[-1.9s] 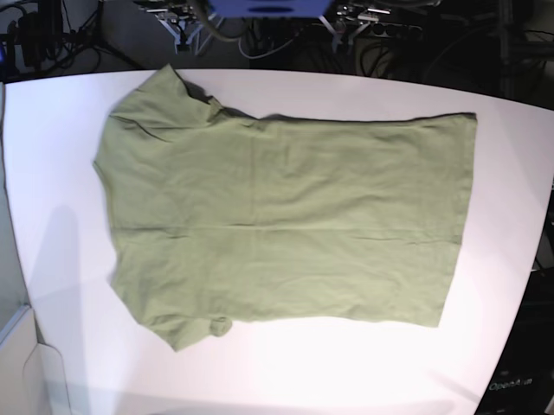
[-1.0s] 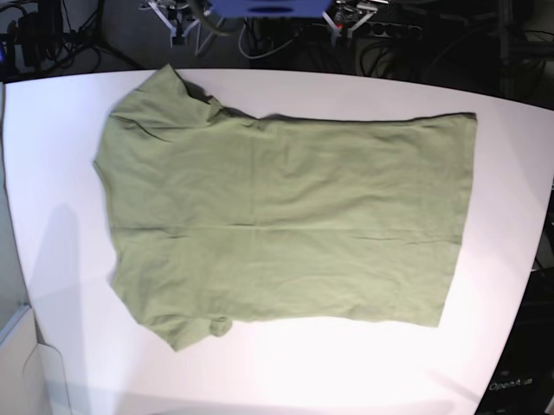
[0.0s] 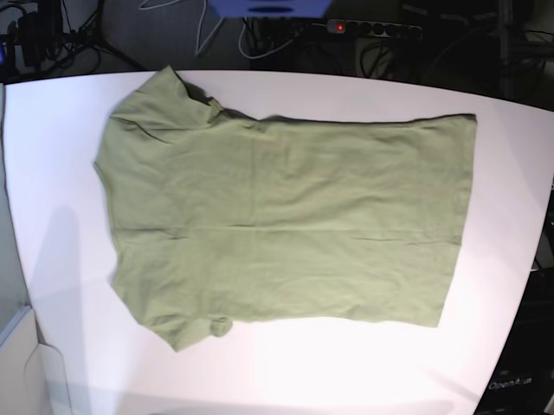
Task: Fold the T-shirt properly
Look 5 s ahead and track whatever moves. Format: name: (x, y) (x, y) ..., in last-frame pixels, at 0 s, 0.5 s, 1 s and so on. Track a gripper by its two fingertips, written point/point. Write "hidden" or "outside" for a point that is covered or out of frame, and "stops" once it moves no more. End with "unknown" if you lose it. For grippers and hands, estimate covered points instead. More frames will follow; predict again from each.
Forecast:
robot's left gripper: outside outside (422, 23)/(416, 23) (443, 41)/(437, 41) (452, 44)/(446, 44) (472, 62)/(466, 62) (476, 62)/(470, 63) (476, 64)/(470, 64) (477, 65)/(472, 65) (469, 88)/(463, 88) (497, 104)/(474, 109)
robot's right gripper: outside outside (130, 7)/(129, 7) (118, 55)/(117, 56) (153, 86)/(127, 87) (130, 118)/(117, 113) (132, 101)/(121, 93) (167, 100)/(155, 94) (159, 102)/(158, 102) stops

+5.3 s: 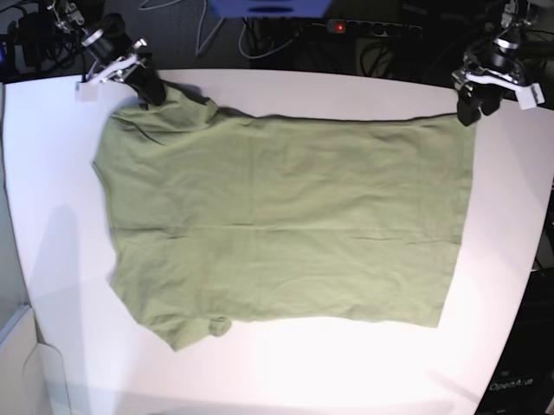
green T-shirt: (274, 215) (274, 216) (274, 216) (274, 216) (275, 225) (277, 233) (279, 241) (280, 247) (280, 251) stops
robot's left gripper: (480, 119)/(460, 126) (483, 128)/(466, 138) (469, 130)/(467, 131) (461, 155)/(459, 156) (465, 173)/(463, 174) (466, 190)/(465, 190) (479, 218)/(477, 219) (482, 240)/(481, 241) (480, 246)/(479, 247) (465, 252)/(464, 253) (472, 262)/(470, 263)
robot's right gripper: (159, 107)/(159, 106) (160, 107)/(159, 106) (160, 107)/(159, 107) (158, 117)/(157, 117) (156, 150)/(156, 150) (142, 212)/(141, 212) (140, 204)/(140, 204) (135, 225)/(134, 224) (131, 237)/(130, 237) (154, 247)/(152, 247) (154, 269)/(153, 269)

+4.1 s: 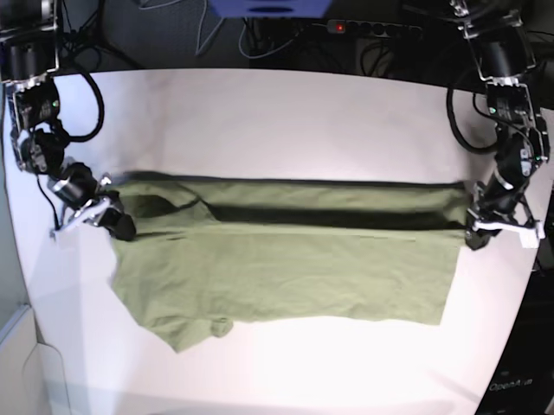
green T-shirt: (280, 252) (281, 253) (281, 254) (281, 255) (283, 255) (282, 255) (282, 255) (282, 255) (282, 255) (278, 241) (277, 235)
robot's left gripper: (470, 252)/(469, 253) (468, 252)/(467, 253) (472, 261)/(470, 262) (471, 261)/(470, 262) (491, 273)/(475, 285) (479, 252)/(465, 262) (470, 243)/(464, 247) (461, 237)/(456, 240) (454, 228)/(452, 229) (455, 192)/(453, 192) (464, 142)/(462, 143)
robot's right gripper: (132, 245)/(131, 244) (154, 250)/(153, 250) (154, 268)/(153, 268) (174, 252)/(172, 252) (173, 244)/(172, 244) (169, 237)/(168, 237) (175, 233)/(150, 237) (158, 228)/(152, 229) (156, 213)/(156, 213) (150, 190)/(149, 190) (150, 165)/(148, 165)

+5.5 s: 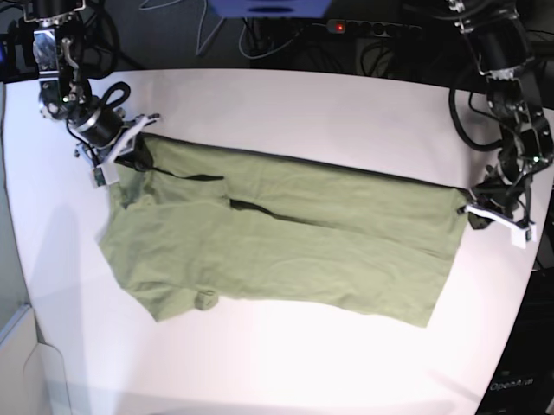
green T-shirt: (276, 233) (276, 226) (276, 219) (277, 199) (277, 181) (277, 176) stops
robot's left gripper: (474, 228)/(473, 229) (451, 210)/(449, 210) (455, 175)/(453, 175) (452, 139)/(450, 140) (453, 121)/(451, 121) (453, 120)/(451, 120) (452, 118)/(450, 118) (452, 118)/(450, 118) (452, 118)/(450, 118) (450, 118)/(448, 117) (455, 110)/(453, 110)
robot's right gripper: (150, 167)/(149, 167) (149, 169)/(148, 169) (144, 155)/(143, 155) (145, 133)/(144, 133) (140, 116)/(139, 116) (135, 119)/(134, 119) (127, 131)/(126, 131) (111, 140)/(110, 141) (150, 156)/(130, 168) (152, 187)/(126, 204) (119, 180)/(118, 180)

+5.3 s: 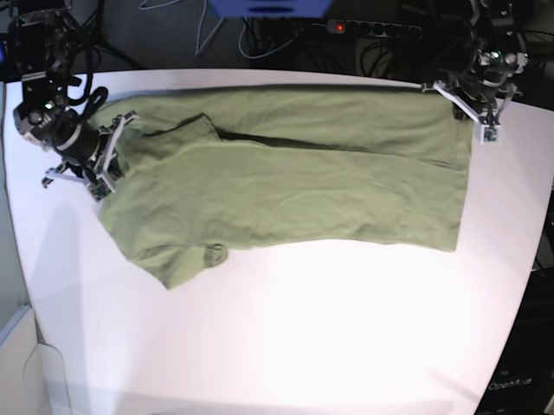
robot's left gripper: (456, 111)/(454, 111) (477, 123)/(470, 123) (495, 163)/(464, 166) (504, 212)/(473, 217) (504, 210)/(474, 215) (505, 209)/(476, 214) (504, 227)/(475, 234) (488, 225)/(458, 236) (469, 246)/(438, 255) (458, 248)/(450, 250) (449, 237)/(447, 237)
robot's right gripper: (121, 179)/(120, 180) (119, 189)/(118, 190) (126, 221)/(124, 223) (154, 267)/(120, 285) (208, 280)/(176, 297) (194, 286)/(184, 291) (184, 282)/(182, 282) (184, 279)/(183, 279) (180, 278)/(179, 279) (176, 278)/(174, 278) (175, 279)/(174, 280)

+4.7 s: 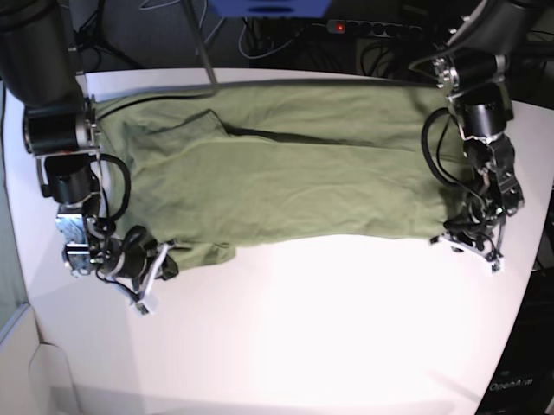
green T-shirt: (276, 166) (276, 165) (274, 161) (276, 152) (277, 142) (278, 133) (281, 128) (284, 124) stops
robot's left gripper: (454, 246)/(452, 247) (455, 238)/(453, 239) (457, 222)/(455, 222) (460, 204)/(457, 204) (468, 193)/(466, 193) (465, 184)/(463, 184) (469, 186)/(466, 186) (495, 172)/(493, 172) (493, 166)/(490, 166) (475, 140)/(473, 140) (467, 116)/(465, 115)
robot's right gripper: (176, 278)/(174, 278) (173, 283)/(171, 284) (138, 260)/(136, 261) (131, 217)/(129, 218) (129, 179)/(127, 180) (141, 143)/(139, 145) (146, 129)/(144, 130) (144, 128)/(143, 129) (144, 127)/(143, 128) (144, 126)/(143, 127) (145, 131)/(143, 132)

